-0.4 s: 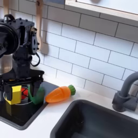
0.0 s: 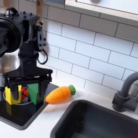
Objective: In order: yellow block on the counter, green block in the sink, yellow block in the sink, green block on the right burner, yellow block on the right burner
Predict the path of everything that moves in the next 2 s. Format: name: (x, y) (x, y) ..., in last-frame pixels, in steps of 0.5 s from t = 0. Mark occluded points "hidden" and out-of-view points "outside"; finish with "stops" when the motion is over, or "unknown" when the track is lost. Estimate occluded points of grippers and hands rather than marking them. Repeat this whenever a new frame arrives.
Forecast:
gripper: (29, 90) (34, 104) (35, 111) (36, 113) (37, 113)

